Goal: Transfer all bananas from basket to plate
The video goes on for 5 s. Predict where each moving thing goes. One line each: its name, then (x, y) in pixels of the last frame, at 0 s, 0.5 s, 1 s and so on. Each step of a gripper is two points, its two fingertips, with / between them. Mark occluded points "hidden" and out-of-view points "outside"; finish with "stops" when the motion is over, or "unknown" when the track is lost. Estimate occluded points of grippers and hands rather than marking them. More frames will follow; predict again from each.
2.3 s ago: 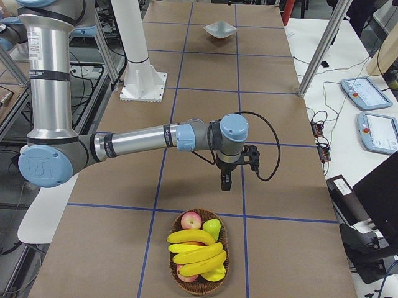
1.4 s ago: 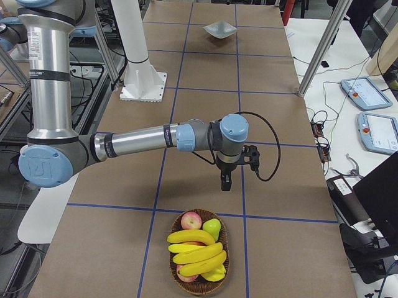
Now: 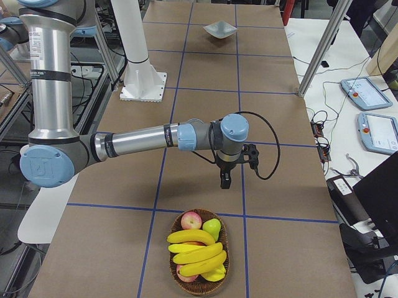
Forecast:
robot's right gripper: (221, 166)/(223, 186) (221, 165)/(223, 185) (221, 164)/(223, 184) (216, 170)/(219, 190) (212, 192)/(218, 212) (212, 215)/(221, 235) (211, 229)/(219, 249) (206, 232)/(214, 252) (204, 235)/(211, 253) (204, 237)/(210, 255) (203, 239)/(209, 257)

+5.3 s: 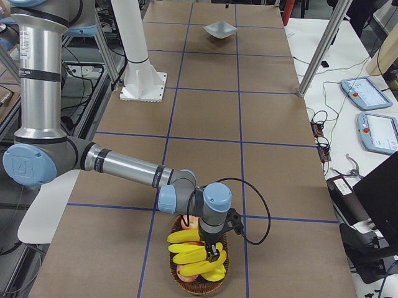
yellow banana: (198, 255) (198, 254) (198, 253) (206, 243) (213, 233) (224, 192) (234, 151) (228, 117) (223, 84) (220, 80) (218, 76)
robot's left gripper: (226, 4)/(226, 9) (226, 4)/(226, 9) (226, 4)/(226, 9) (226, 4)/(226, 9) (227, 4)/(227, 9) (233, 9)/(232, 13) (235, 24)/(234, 27) (232, 35)/(230, 37) (224, 48)/(220, 49) (214, 58)/(207, 58) (210, 64)/(203, 64)
robot's right gripper: (202, 241)/(208, 258) (202, 244)/(208, 260) (206, 245)/(210, 256) (212, 240)/(217, 251) (220, 226)/(224, 236) (230, 190)/(233, 201) (241, 149)/(243, 158) (235, 102)/(235, 109) (227, 82)/(226, 88) (224, 77)/(223, 84) (222, 73)/(222, 80)

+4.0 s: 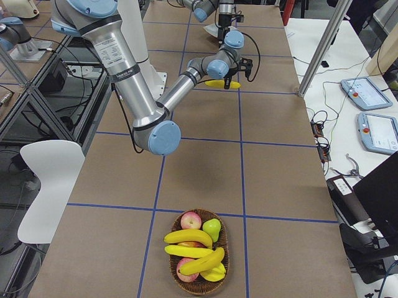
yellow banana: (223, 84) (220, 81) (218, 77) (217, 73) (216, 71) (214, 70) (215, 68) (217, 63) (218, 50) (219, 38) (220, 25)
robot's left gripper: (225, 47)/(220, 49) (214, 58)/(207, 58) (210, 64)/(203, 64) (210, 68)/(202, 68) (208, 70)/(201, 71) (206, 72)/(203, 72) (206, 71)/(204, 72) (211, 63)/(209, 64) (212, 47)/(210, 49) (210, 33)/(208, 37) (213, 25)/(211, 29)
robot's right gripper: (227, 82)/(226, 89) (224, 78)/(223, 84) (222, 73)/(222, 80) (221, 68)/(220, 76) (220, 67)/(219, 74) (218, 66)/(218, 73) (218, 60)/(218, 73) (223, 65)/(222, 81) (226, 75)/(224, 90) (228, 80)/(226, 95) (229, 81)/(227, 96)

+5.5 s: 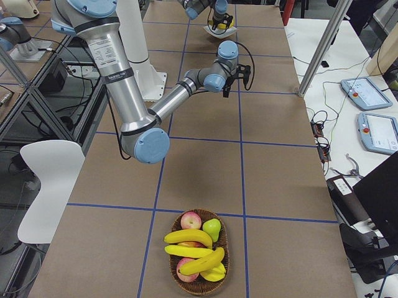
yellow banana: (203, 264) (203, 264) (203, 264) (203, 264) (203, 264) (203, 264) (203, 264) (203, 264) (203, 264) (207, 263) (212, 261)
robot's left gripper: (215, 24)/(214, 28) (215, 24)/(213, 28) (220, 19)/(215, 29) (222, 21)/(219, 30) stops
robot's right gripper: (229, 81)/(226, 96) (229, 81)/(226, 96) (229, 82)/(226, 96) (232, 91)/(228, 107) (228, 131)/(227, 149) (215, 180)/(216, 201) (215, 227)/(218, 252) (207, 244)/(209, 269) (203, 247)/(205, 272) (202, 250)/(204, 271) (209, 255)/(210, 267)

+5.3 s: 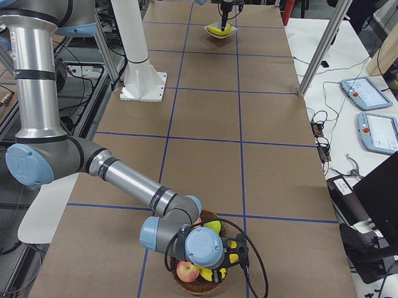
yellow banana: (215, 261) (224, 242) (233, 200) (242, 154) (250, 108) (239, 89) (230, 75) (227, 71) (223, 68) (220, 64) (219, 64)
robot's left gripper: (223, 24)/(222, 31) (223, 25)/(222, 32) (225, 29)/(225, 35) (227, 31)/(229, 37) (229, 36)/(231, 41) (224, 43)/(227, 47) (220, 49)/(225, 52) (222, 56)/(229, 59) (223, 57)/(231, 60) (225, 59)/(233, 62) (225, 61)/(233, 63)
robot's right gripper: (215, 254)/(217, 266) (228, 229)/(229, 241) (242, 178)/(242, 188) (250, 131)/(249, 140) (250, 103)/(249, 111) (237, 81)/(236, 87) (226, 69)/(226, 75) (224, 65)/(224, 71) (222, 64)/(223, 70) (219, 62)/(220, 68) (218, 60)/(218, 66)

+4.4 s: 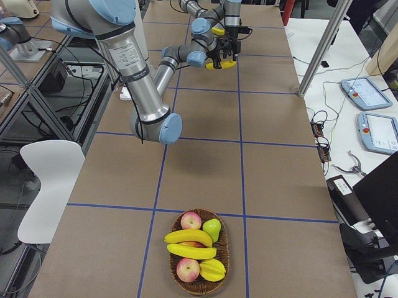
yellow banana: (221, 65) (219, 64) (218, 63) (218, 63) (218, 62) (216, 49) (212, 32) (213, 29) stops
robot's left gripper: (224, 59)/(233, 62) (225, 60)/(233, 63) (225, 62)/(232, 64) (226, 64)/(230, 65) (226, 63)/(230, 65) (222, 52)/(224, 55) (219, 35)/(219, 40) (218, 29)/(218, 34) (221, 26)/(222, 31) (224, 25)/(224, 31) (226, 22)/(227, 33)
robot's right gripper: (220, 62)/(220, 68) (218, 61)/(218, 67) (217, 60)/(218, 66) (218, 60)/(218, 65) (216, 57)/(218, 70) (216, 66)/(217, 80) (217, 74)/(217, 88) stops

